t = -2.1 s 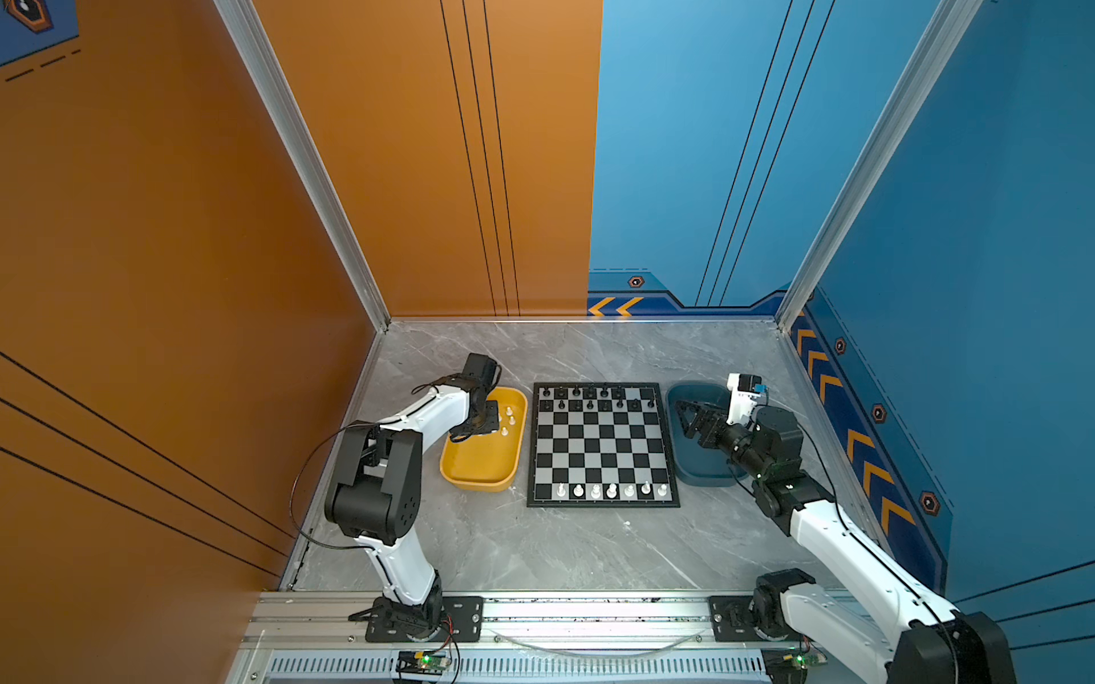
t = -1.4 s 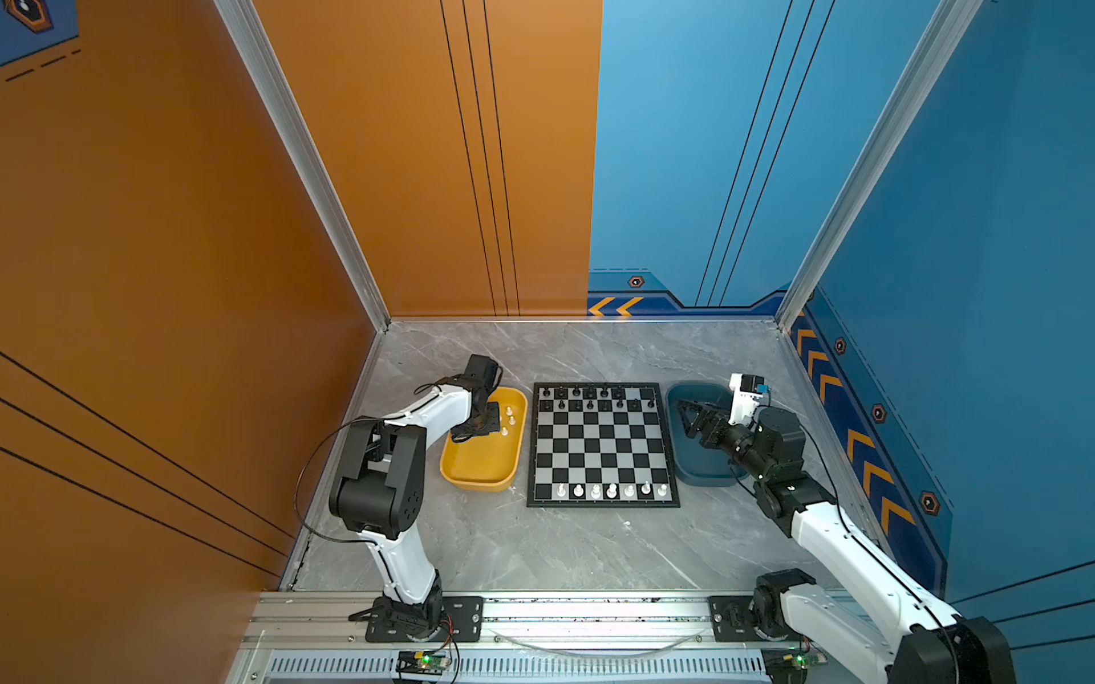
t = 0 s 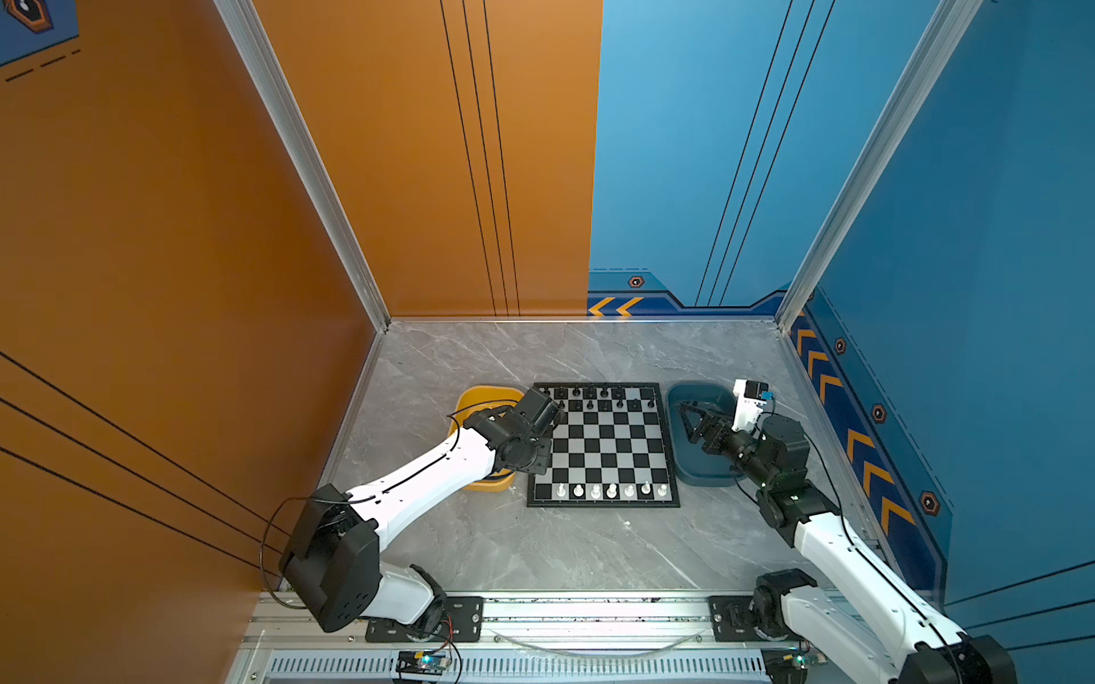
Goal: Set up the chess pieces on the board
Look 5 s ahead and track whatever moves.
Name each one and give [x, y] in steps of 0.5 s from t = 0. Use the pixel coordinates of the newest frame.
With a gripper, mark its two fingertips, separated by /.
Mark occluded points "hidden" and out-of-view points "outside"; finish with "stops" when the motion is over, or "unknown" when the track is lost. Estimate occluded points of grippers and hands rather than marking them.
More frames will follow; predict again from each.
robot's left gripper: [528, 457]/[532, 458] [538, 475]/[543, 476] [541, 482]/[545, 483] [540, 488]/[544, 490] [540, 489]/[544, 490] [540, 489]/[545, 491] [537, 492]/[547, 496] [531, 479]/[546, 484] [498, 427]/[517, 428] [490, 415]/[508, 414] [491, 410]/[509, 410]

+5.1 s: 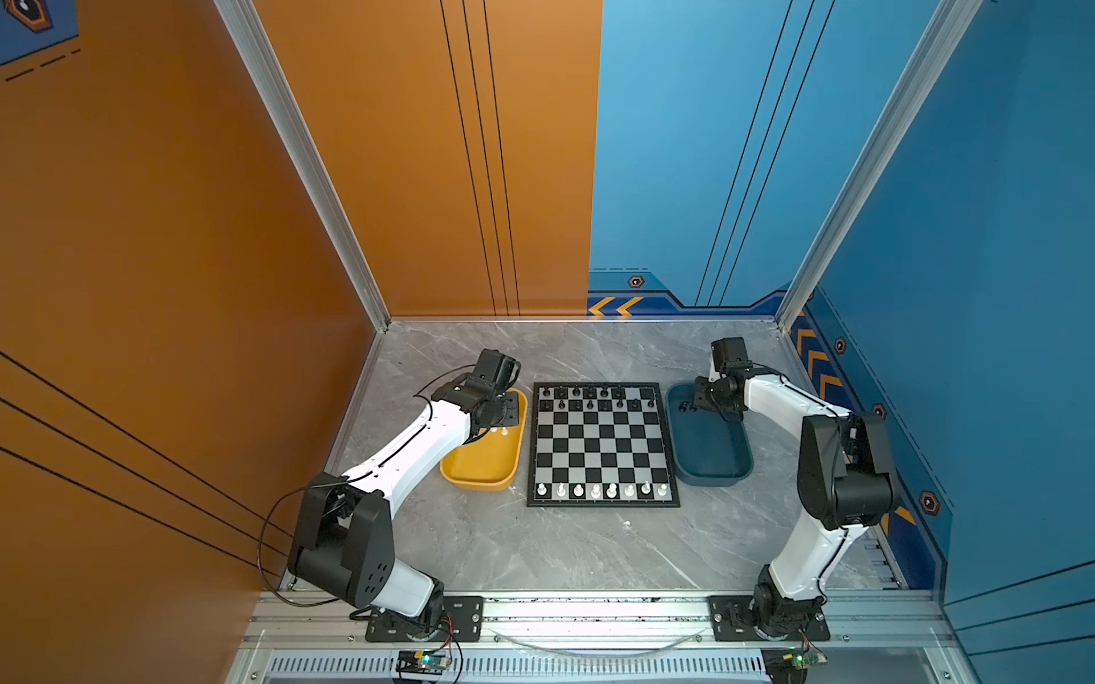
black chess piece: [695, 405] [695, 405] [695, 405] [695, 405] [695, 405] hidden hidden [648, 393] stops
robot's right gripper: [695, 398]/[713, 402] [693, 400]/[707, 403] [694, 401]/[701, 403] [695, 402]/[699, 403] [700, 403]/[704, 403] [674, 372]/[678, 372] [648, 379]/[652, 378] [648, 385]/[652, 384] stops

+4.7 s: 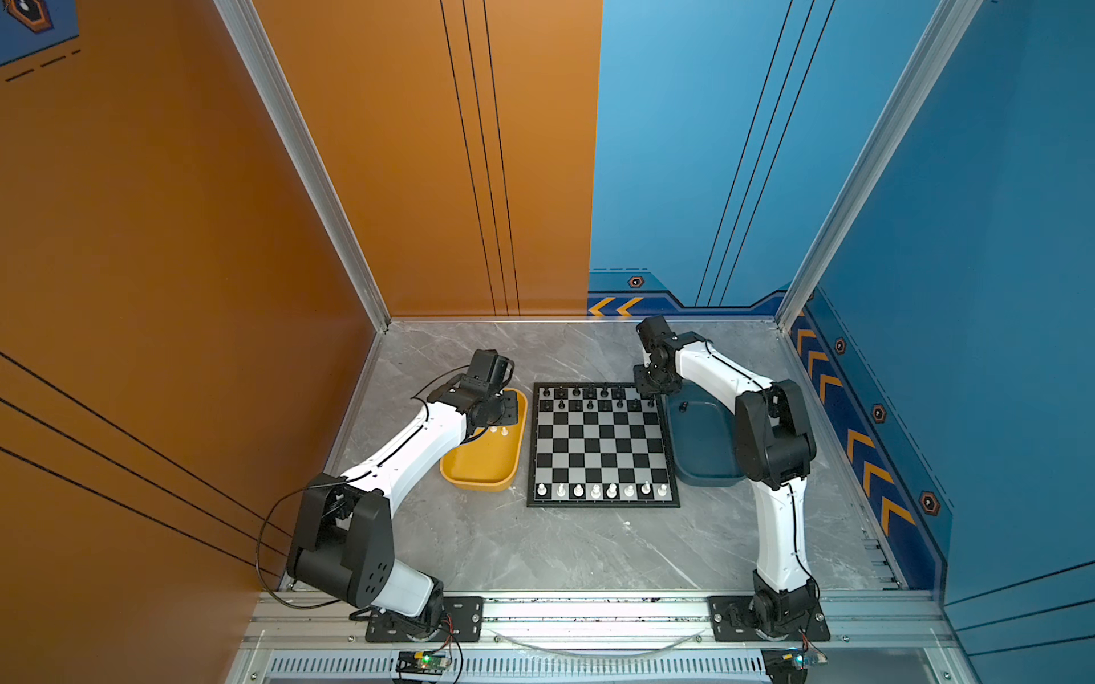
robot's right gripper: [644, 389]/[655, 388] [643, 389]/[658, 388] [670, 365]/[689, 365] [691, 389]/[708, 390] [686, 398]/[702, 400] [681, 400]/[696, 402] [681, 402]/[692, 404] [682, 404]/[688, 405] [682, 402]/[686, 403] [688, 395]/[691, 395] [648, 369]/[651, 369]

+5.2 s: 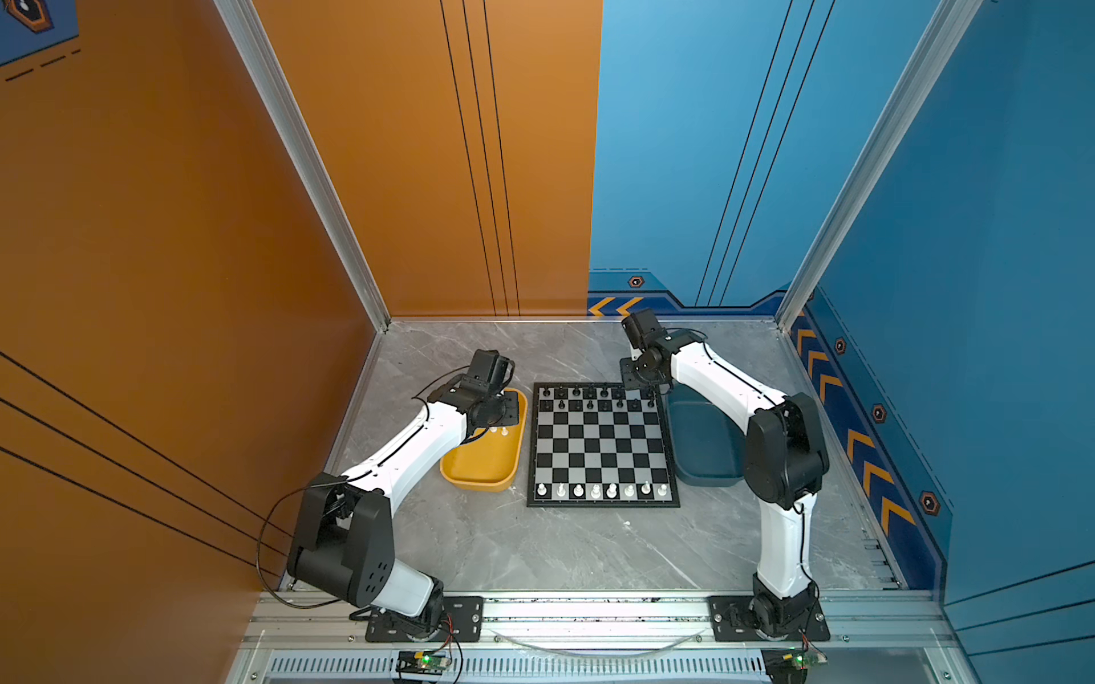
robot's left gripper: [498, 411]/[511, 410] [498, 411]/[511, 410] [498, 411]/[511, 410] [498, 411]/[511, 410] [498, 412]/[511, 411] [498, 412]/[511, 412] [497, 410]/[510, 409] [490, 409]/[508, 407] [484, 416]/[504, 416] [464, 410]/[481, 409] [467, 411]/[482, 410]
robot's right gripper: [635, 379]/[638, 378] [634, 393]/[637, 392] [635, 391]/[638, 391] [633, 390]/[636, 390] [629, 390]/[638, 389] [626, 389]/[640, 387] [638, 359]/[656, 358] [683, 341]/[712, 350] [688, 357]/[713, 370] stops

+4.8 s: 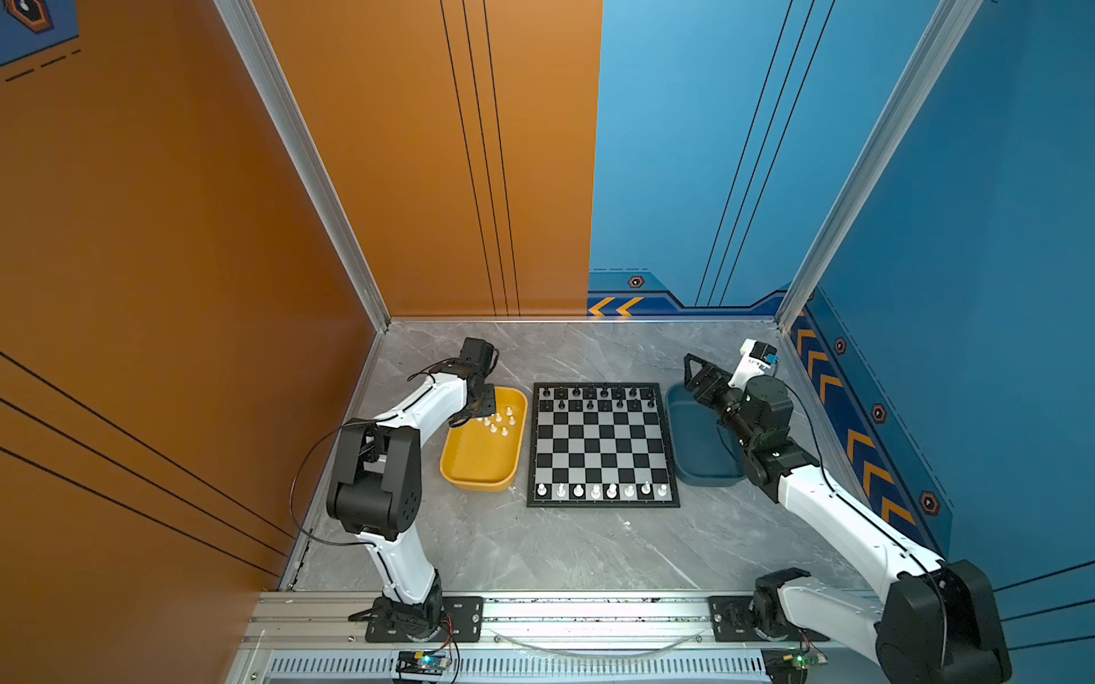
robot's left gripper: [465, 410]/[481, 408] [471, 411]/[483, 410] [475, 412]/[484, 411] [478, 414]/[483, 413] [480, 412]/[482, 412] [494, 398]/[497, 398] [557, 397]/[559, 398] [611, 430]/[614, 431] [638, 445]/[640, 447] [653, 452]/[655, 454] [659, 467]/[662, 469]
robot's right gripper: [687, 356]/[711, 368] [683, 358]/[707, 370] [681, 356]/[705, 368] [679, 355]/[703, 367] [679, 355]/[703, 367] [677, 356]/[700, 367] [678, 356]/[701, 367] [706, 356]/[730, 371] [734, 368]/[758, 387] stops

